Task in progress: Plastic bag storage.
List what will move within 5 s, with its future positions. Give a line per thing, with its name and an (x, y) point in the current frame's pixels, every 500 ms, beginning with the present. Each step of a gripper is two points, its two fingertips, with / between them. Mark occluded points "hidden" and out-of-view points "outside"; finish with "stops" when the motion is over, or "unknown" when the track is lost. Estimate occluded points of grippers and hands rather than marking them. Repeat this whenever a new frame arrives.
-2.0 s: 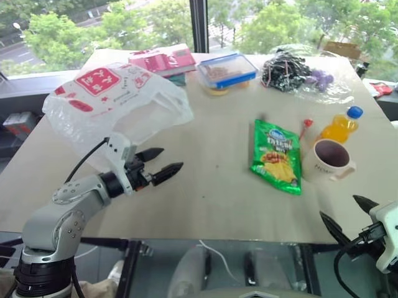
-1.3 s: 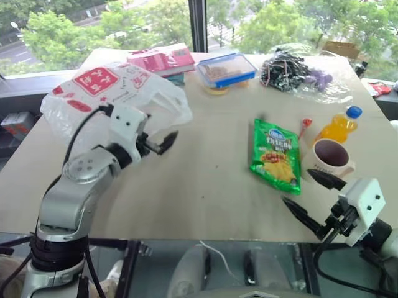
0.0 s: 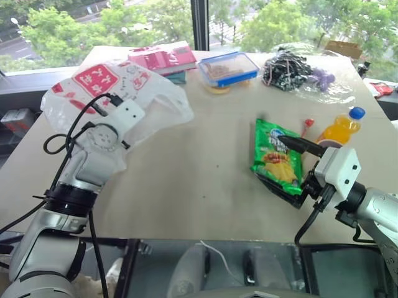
white plastic bag with red print: (114, 109) (131, 115) (129, 114) (129, 114) (126, 113) (127, 113) (128, 114) (130, 115) (140, 117) (142, 123) (141, 122)
left gripper: (122, 114)/(129, 119) (167, 100)/(167, 103) (145, 107)/(156, 117) (130, 114)/(147, 129) (138, 122)/(146, 128) (134, 120)/(156, 134) (137, 120)/(151, 129) (139, 120)/(147, 124) (161, 119)/(161, 123) (151, 108)/(150, 112) (144, 113)/(172, 128)
right gripper: (254, 173)/(277, 137) (259, 166)/(284, 132) (259, 167)/(283, 134) (261, 169)/(284, 137) (263, 169)/(286, 136) (264, 170)/(287, 138) (264, 170)/(288, 138) (264, 170)/(288, 138) (264, 171)/(287, 139) (264, 176)/(284, 144) (261, 177)/(281, 147)

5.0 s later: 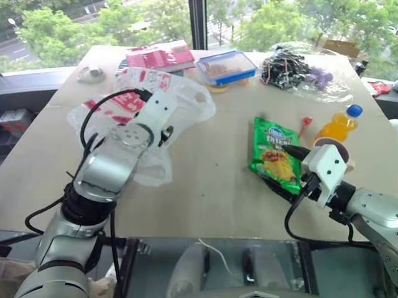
white plastic bag with red print: (141, 122) (141, 122) (141, 120) (138, 112) (137, 109) (136, 109) (135, 110) (145, 119) (142, 115) (147, 120) (153, 121)
green chip packet: (276, 155) (276, 155) (276, 155) (276, 155) (275, 154) (261, 146) (220, 142) (172, 127) (160, 123) (172, 120) (166, 115)
cream mug: (326, 161) (326, 161) (326, 161) (326, 161) (326, 161) (326, 161) (326, 161) (322, 158) (317, 155) stops
red lollipop: (306, 127) (306, 127) (306, 127) (306, 127) (306, 127) (305, 127) (303, 125) (300, 123) (296, 122) stops
orange soda bottle: (337, 130) (337, 130) (337, 130) (337, 130) (337, 130) (336, 129) (334, 128) (331, 126) (327, 124) stops
left gripper: (144, 113)/(172, 128) (155, 126)/(174, 140) (157, 124)/(162, 128) (132, 102)/(137, 104) (125, 86)/(129, 88) (126, 87)/(129, 90) (129, 91)/(132, 94) (149, 107)/(149, 110) (148, 108)/(148, 111) (149, 105)/(149, 109) (160, 108)/(160, 112)
right gripper: (261, 177)/(281, 147) (266, 180)/(285, 147) (263, 181)/(285, 147) (262, 179)/(285, 146) (259, 178)/(277, 151) (265, 161)/(269, 154) (243, 156)/(244, 148) (193, 133)/(192, 128) (169, 129)/(169, 125) (187, 124)/(186, 120) (170, 116)/(171, 112)

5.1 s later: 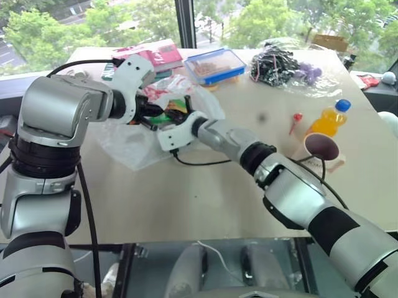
white plastic bag with red print: (155, 121) (165, 120) (176, 119) (177, 120) (179, 121) (180, 122) (178, 122) (174, 121) stops
green chip packet: (164, 114) (178, 115) (190, 115) (189, 116) (191, 116) (193, 116) (192, 116) (189, 116) (183, 115) (175, 113) (173, 114)
cream mug: (317, 155) (317, 155) (317, 155) (319, 156) (321, 157) (322, 158) (320, 158) (269, 127) (198, 123) (153, 129) (151, 131)
left gripper: (163, 109)/(163, 112) (181, 103)/(182, 107) (198, 95)/(199, 99) (196, 98)/(196, 102) (194, 99)/(194, 102) (192, 100)/(192, 103) (189, 101)/(189, 104) (187, 98)/(187, 101) (189, 96)/(189, 98) (190, 94)/(190, 97) (185, 93)/(185, 95)
right gripper: (165, 115)/(167, 110) (199, 110)/(205, 99) (239, 102)/(246, 85) (267, 128)/(280, 113) (307, 152)/(325, 138) (338, 171)/(358, 158) (330, 171)/(344, 160) (277, 147)/(292, 138) (211, 133)/(221, 124) (168, 129)/(175, 120) (169, 127)/(180, 113)

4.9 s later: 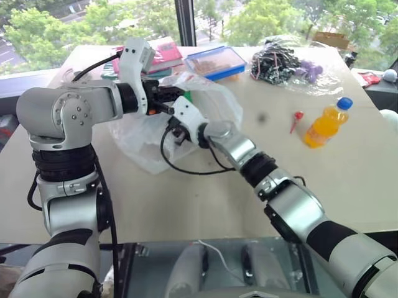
green chip packet: (172, 112) (177, 120) (178, 121) (178, 121) (178, 121) (178, 121) (178, 121) (180, 120) stops
cream mug: (151, 129) (152, 143) (152, 143) (152, 143) (152, 143) (152, 143) (152, 143) (154, 142) stops
red lollipop: (297, 120) (297, 120) hidden hidden hidden (254, 120) (204, 121) stops
orange soda bottle: (327, 124) (327, 124) (327, 124) (328, 123) (331, 123) (332, 123) (332, 123) (334, 124) stops
left gripper: (185, 91)/(185, 93) (187, 102)/(187, 105) (187, 99)/(187, 102) (188, 99)/(187, 102) (189, 100)/(188, 103) (186, 97)/(185, 100) (182, 94)/(182, 96) (183, 95)/(183, 98) stops
right gripper: (165, 125)/(175, 112) (182, 135)/(199, 114) (252, 115)/(284, 109) (280, 111)/(313, 111) (284, 122)/(303, 123) (259, 126)/(263, 124) (226, 125)/(234, 122) (269, 115)/(287, 113) (312, 104)/(341, 103) (337, 122)/(366, 127) (332, 125)/(359, 129)

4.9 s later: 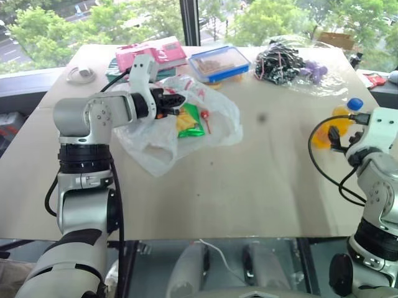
white plastic bag with red print: (175, 121) (175, 121) (171, 122) (168, 120) (168, 121) (169, 122) (176, 122) (186, 122) (194, 122) (194, 122) (198, 123)
green chip packet: (182, 120) (182, 120) (177, 121) (177, 116) (180, 120) (180, 122) (185, 122) (192, 122) (198, 122) (198, 122) (201, 122)
cream mug: (155, 142) (155, 142) (152, 143) (153, 142) (152, 145) (152, 146) (160, 151) (170, 158) (179, 162) stops
red lollipop: (206, 119) (206, 119) (200, 120) hidden (201, 124) (201, 124) (210, 126) (220, 129) (230, 131) stops
orange soda bottle: (336, 124) (336, 122) (277, 110) (205, 118) (189, 117) (189, 115) (197, 116) (206, 118) (215, 120) (215, 120) (219, 120)
left gripper: (185, 97)/(185, 101) (185, 98)/(184, 101) (185, 97)/(185, 100) (186, 87)/(186, 90) (183, 96)/(183, 99) (185, 101)/(185, 104) (191, 102)/(193, 105) (197, 101)/(202, 105) (205, 103)/(213, 109) (193, 137)/(201, 147) (195, 160)/(200, 170)
right gripper: (333, 126)/(361, 132) (329, 119)/(354, 120) (267, 109)/(288, 103) (195, 114)/(214, 109) (184, 104)/(200, 100) (182, 104)/(201, 99) (187, 113)/(207, 104) (194, 125)/(214, 110) (198, 135)/(217, 112) (237, 153)/(258, 132) (243, 147)/(267, 134)

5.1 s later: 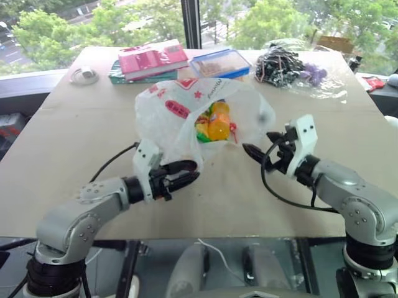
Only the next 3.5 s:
white plastic bag with red print: (199, 123) (193, 118) (190, 130) (193, 132) (196, 116) (201, 96) (223, 59) (206, 86)
green chip packet: (202, 122) (199, 120) (198, 129) (198, 131) (199, 125) (199, 117) (223, 106) (210, 109)
cream mug: (182, 162) (183, 161) (181, 169) (182, 169) (183, 151) (185, 129) (213, 92) (189, 108)
red lollipop: (234, 131) (228, 125) (231, 131) (233, 132) hidden hidden hidden hidden
orange soda bottle: (220, 120) (216, 119) (217, 130) (220, 132) (219, 127) (218, 120) (244, 104) (229, 112)
left gripper: (197, 164)/(200, 174) (192, 137)/(193, 139) (185, 161)/(190, 165) (186, 188)/(180, 199) (176, 129)/(177, 138) (164, 55)/(165, 58) (149, 0)/(151, 0) (178, 27)/(183, 30)
right gripper: (243, 145)/(267, 133) (255, 104)/(261, 102) (260, 89)/(264, 88) (256, 96)/(260, 93) (264, 72)/(268, 69) (275, 41)/(278, 39) (298, 0)/(302, 0) (313, 49)/(320, 47)

